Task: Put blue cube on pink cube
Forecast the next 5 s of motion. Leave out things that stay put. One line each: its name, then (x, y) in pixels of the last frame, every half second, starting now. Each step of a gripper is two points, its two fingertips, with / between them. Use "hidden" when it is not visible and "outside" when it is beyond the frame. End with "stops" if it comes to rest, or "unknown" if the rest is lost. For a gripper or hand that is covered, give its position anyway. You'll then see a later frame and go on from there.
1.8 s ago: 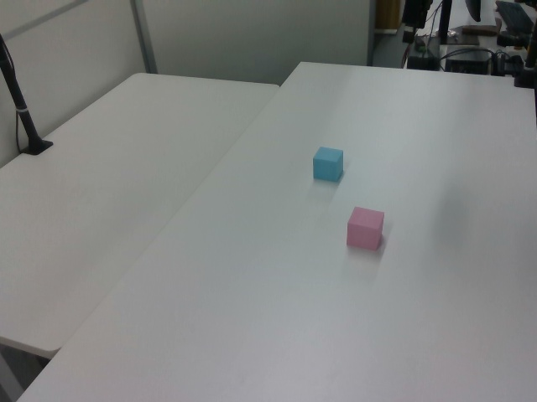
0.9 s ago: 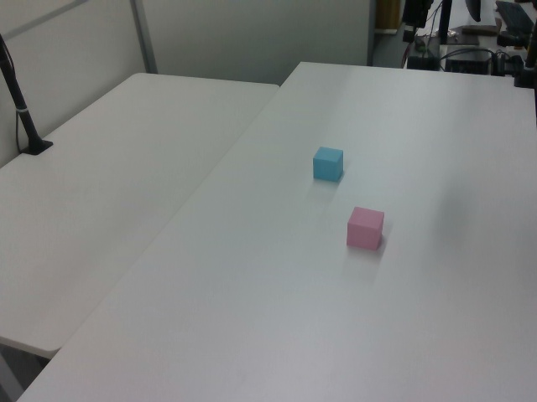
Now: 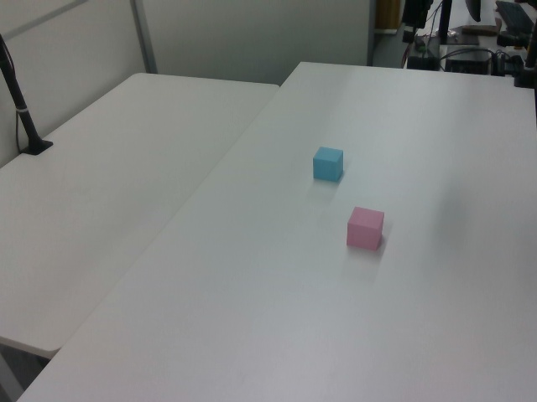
gripper: (419, 28)/(408, 42) (418, 29)/(407, 43) (418, 29)/(407, 43) (418, 29)/(408, 43) (418, 31)/(409, 45) (414, 38)/(405, 49) (389, 57)/(379, 67) (356, 89)/(344, 102) (342, 111)/(328, 129) (343, 128)/(331, 148) (342, 139)/(330, 160)

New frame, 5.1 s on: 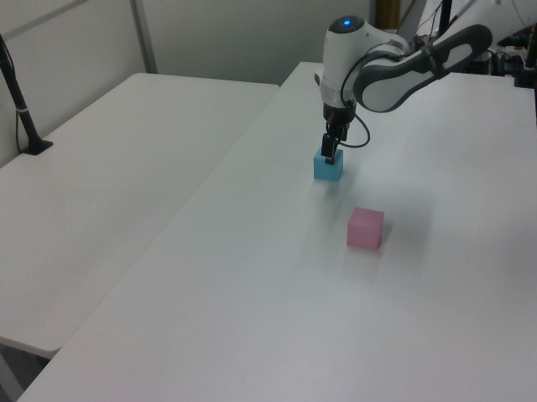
blue cube: (328, 163) (329, 163) (330, 150) (352, 121) (377, 115) (390, 143) (380, 179) (371, 194) (368, 202) (369, 206) (369, 208)
gripper: (342, 141)/(330, 163) (342, 151)/(332, 171) (337, 144)/(329, 157) (364, 114)/(355, 127) (391, 102)/(382, 115) (404, 136)/(398, 149) (393, 173)/(386, 187) (382, 190)/(374, 203) (380, 197)/(373, 210) (383, 189)/(371, 212) (383, 162)/(369, 184)

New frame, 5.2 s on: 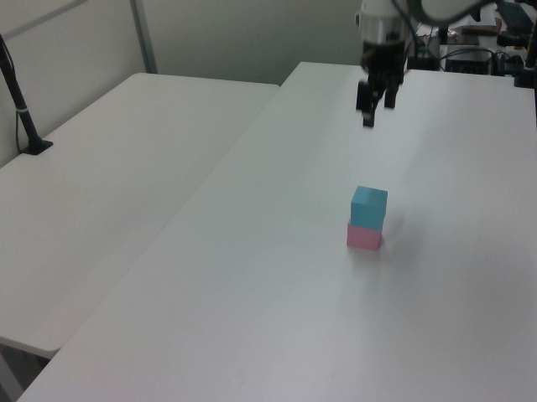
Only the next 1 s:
gripper: (388, 113)/(369, 131) (419, 39)/(401, 53) (428, 18)/(414, 32)

